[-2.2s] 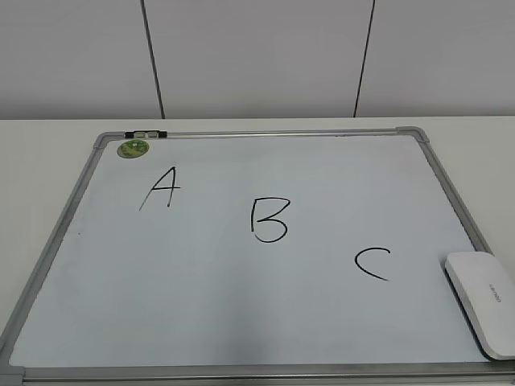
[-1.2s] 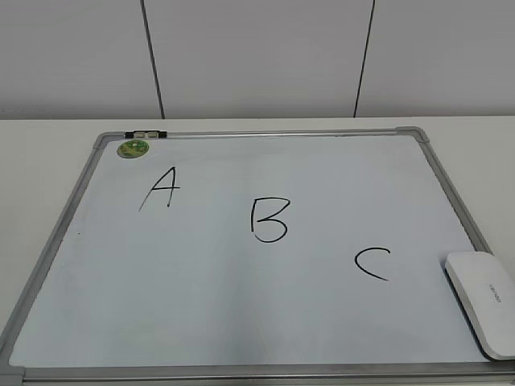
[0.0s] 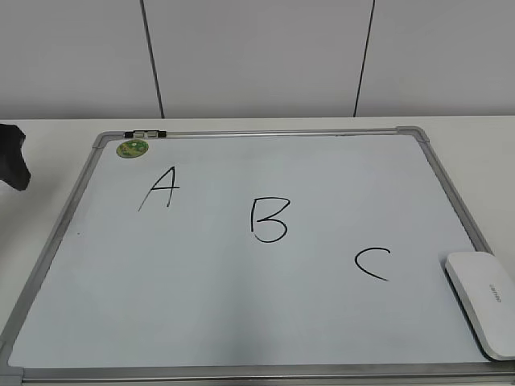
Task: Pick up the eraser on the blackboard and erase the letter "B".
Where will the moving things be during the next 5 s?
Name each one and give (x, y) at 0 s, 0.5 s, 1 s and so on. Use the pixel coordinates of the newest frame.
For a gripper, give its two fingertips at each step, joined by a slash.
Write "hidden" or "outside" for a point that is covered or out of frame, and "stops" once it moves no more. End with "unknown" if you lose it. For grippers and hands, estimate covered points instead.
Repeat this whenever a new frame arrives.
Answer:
robot's left gripper: (10, 174)/(52, 173) (51, 208)/(77, 207) (61, 205)/(81, 204) (68, 220)/(85, 219) (79, 219)/(79, 219) stops
robot's right gripper: outside outside outside outside outside outside outside outside outside outside (487, 295)/outside

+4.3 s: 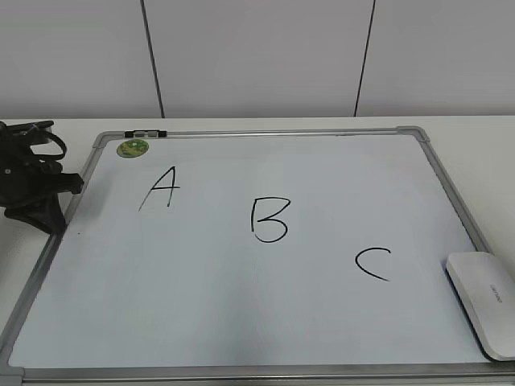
white board eraser: (486, 304) (486, 304) (486, 304) (486, 304) (486, 304) (486, 304) (486, 303) (486, 298) (486, 292) (452, 268) (373, 223)
robot's right gripper: outside (496, 303)/outside (488, 295)/outside (478, 304)/outside (468, 297)/outside (463, 301)/(511, 296) (468, 311)/(513, 306) (465, 316)/(510, 312) (466, 310)/(508, 306) (452, 293)/(492, 289) (336, 222)/(371, 209)

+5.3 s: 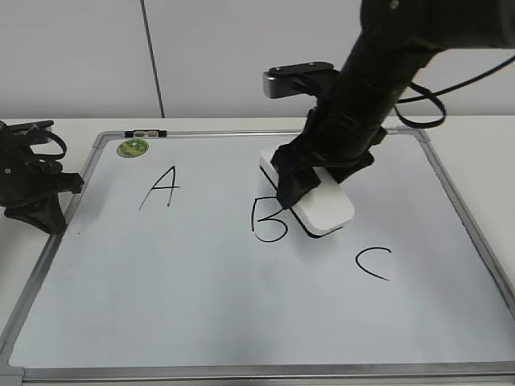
white board eraser: (307, 191) (286, 200) (286, 208) (280, 209) (248, 223) (218, 240) (240, 227) (261, 214) (303, 198) (302, 199) (273, 211)
robot's right gripper: (283, 200)/(315, 186) (267, 211)/(295, 194) (271, 219)/(297, 201) (270, 218)/(297, 200) (227, 244)/(252, 218) (202, 264)/(226, 235) (206, 257)/(231, 230) (245, 228)/(270, 206) (289, 205)/(315, 188) (293, 203)/(320, 188) (247, 228)/(272, 210)

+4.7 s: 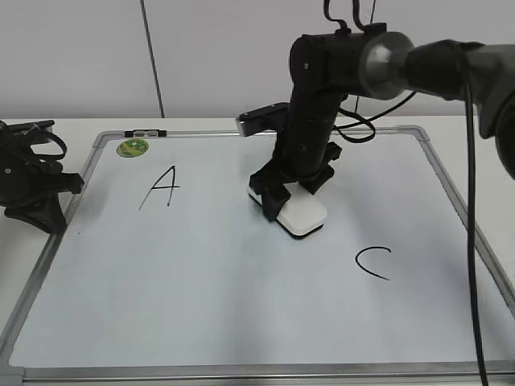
white board eraser: (287, 205) (265, 215) (301, 194) (266, 212) (233, 230) (245, 183) (329, 127) (406, 143) (432, 174) (445, 196) (440, 203)
robot's right gripper: (270, 214)/(297, 199) (254, 225)/(278, 204) (297, 201)/(320, 183) (281, 208)/(306, 191) (217, 244)/(241, 221) (220, 195)/(245, 172) (321, 120)/(351, 105) (393, 149)/(428, 139) (411, 201)/(447, 193) (425, 202)/(462, 198) (416, 207)/(452, 205)

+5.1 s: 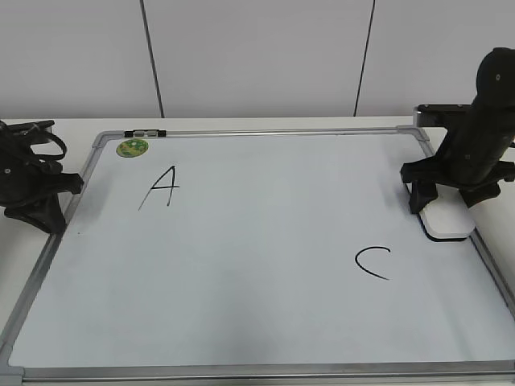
robot's left gripper: (79, 219)/(79, 219) (79, 219)/(79, 219) (75, 219)/(82, 219) (64, 176)/(86, 174) (31, 114)/(56, 111) outside outside outside outside outside outside
robot's right gripper: (415, 209)/(452, 207) (416, 211)/(454, 209) (421, 197)/(462, 194) (445, 128)/(491, 124) (483, 57)/outside outside outside outside outside outside outside

